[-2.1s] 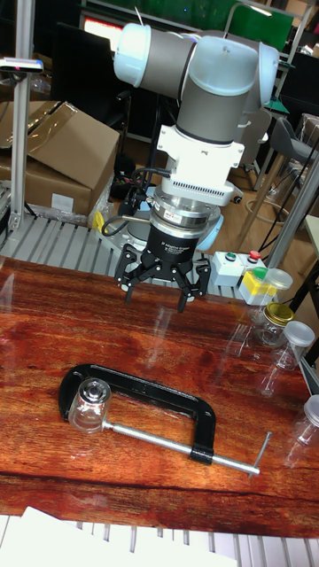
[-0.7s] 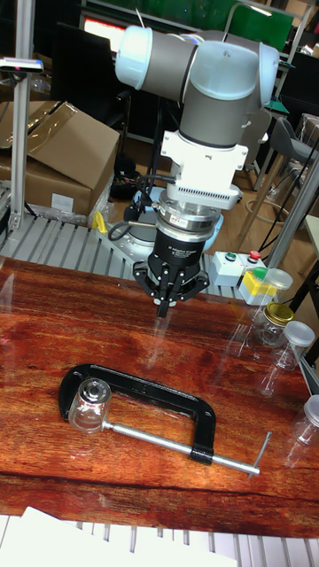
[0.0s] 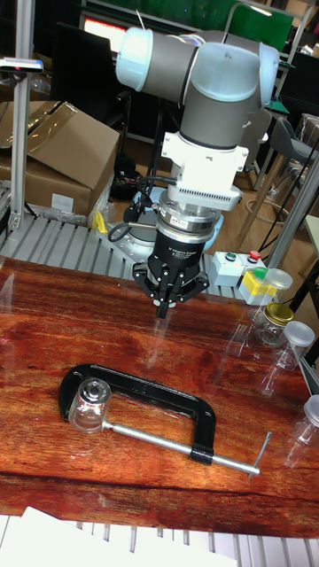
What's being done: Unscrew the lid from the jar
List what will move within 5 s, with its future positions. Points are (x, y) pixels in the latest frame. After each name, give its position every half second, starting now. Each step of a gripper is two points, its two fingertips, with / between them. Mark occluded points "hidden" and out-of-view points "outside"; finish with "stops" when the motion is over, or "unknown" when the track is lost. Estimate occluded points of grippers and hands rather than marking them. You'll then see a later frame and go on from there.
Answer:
black two-finger gripper: (159, 317)/(163, 318) (159, 317)/(163, 318) (158, 317)/(162, 318) (158, 318)/(162, 319) (157, 319)/(161, 320) (155, 321)/(159, 322) (151, 321)/(155, 322) (152, 319)/(158, 320) (154, 319)/(161, 320) (160, 327)/(166, 328) (166, 335)/(171, 336)

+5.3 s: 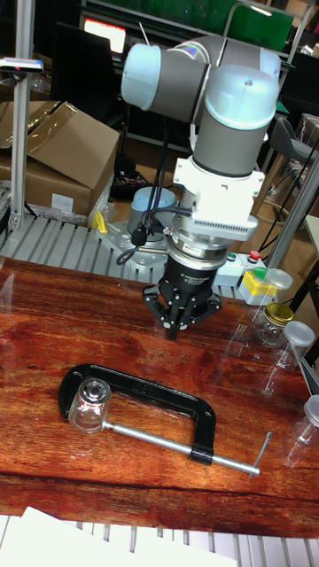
black two-finger gripper: (169, 339)/(173, 340) (146, 340)/(158, 341) (121, 341)/(139, 341) (95, 343)/(115, 343) (86, 361)/(111, 360) (77, 376)/(112, 376) (74, 378)/(109, 378) (74, 378)/(111, 378) (75, 379)/(113, 378) (74, 385)/(114, 384) (72, 391)/(114, 391)

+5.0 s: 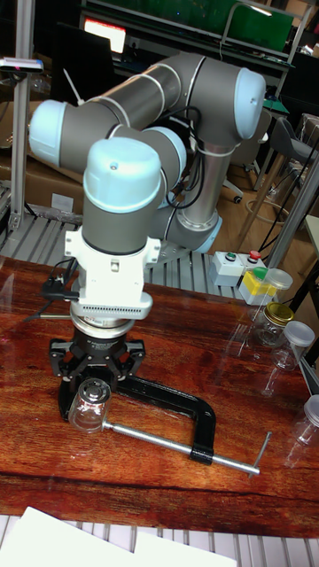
black two-finger gripper: (72, 391)/(114, 391) (74, 391)/(115, 391) (74, 392)/(115, 392) (75, 394)/(115, 394) (75, 396)/(115, 396) (75, 398)/(114, 398) (76, 400)/(113, 400) stops

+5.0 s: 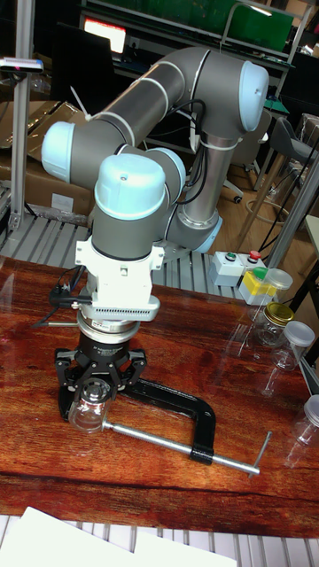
silver metal lid: (95, 391) (94, 392) (95, 392) (94, 393) (94, 394) (93, 395) (92, 399) stops
small clear glass jar: (90, 409) (88, 410) (89, 410) (88, 411) (88, 412) (87, 413) (86, 418) stops
black two-finger gripper: (77, 402)/(113, 400) (78, 405)/(111, 399) (79, 408)/(109, 395) (80, 410)/(107, 394) (81, 412)/(105, 392) (82, 414)/(103, 391) (83, 419)/(101, 393) (80, 419)/(102, 394) (77, 417)/(105, 394) (73, 415)/(109, 395) (69, 412)/(116, 400)

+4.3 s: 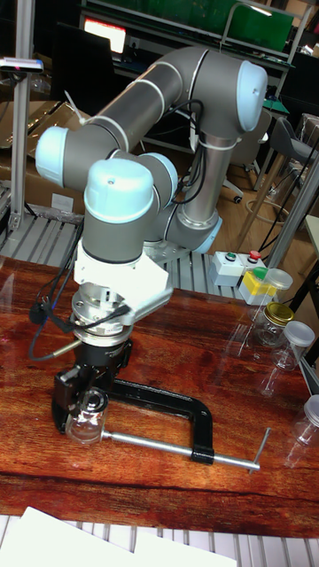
black two-finger gripper: (75, 417)/(106, 394) (71, 413)/(113, 398) (67, 410)/(120, 402) (67, 410)/(116, 405) (67, 411)/(112, 408) (67, 410)/(111, 409) (69, 409)/(110, 409) (71, 407)/(110, 410) (72, 408)/(110, 409) (74, 409)/(111, 409) (75, 411)/(111, 409)

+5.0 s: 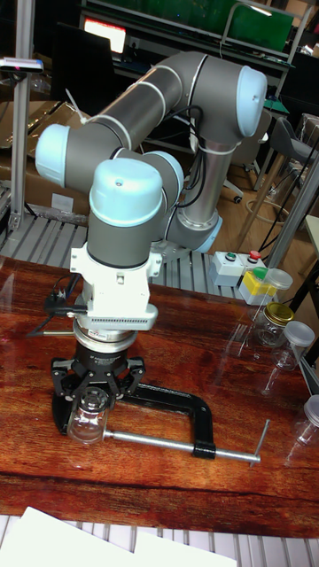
silver metal lid: (94, 400) (95, 401) (95, 402) (95, 403) (92, 405) (91, 406) (91, 408) (91, 410) (91, 410) stops
small clear glass jar: (88, 420) (89, 420) (90, 420) (89, 421) (87, 423) (86, 425) (86, 426) (85, 428) (86, 429) stops
black C-clamp: (155, 415) (154, 413) (154, 411) (153, 410) (150, 412) (149, 412) (149, 413) stops
black two-finger gripper: (75, 411)/(111, 409) (78, 415)/(109, 405) (81, 418)/(107, 401) (81, 421)/(104, 400) (81, 425)/(100, 400) (81, 427)/(98, 400) (81, 429)/(96, 401) (82, 430)/(95, 402) (80, 430)/(96, 402) (77, 430)/(97, 402) (75, 430)/(98, 403)

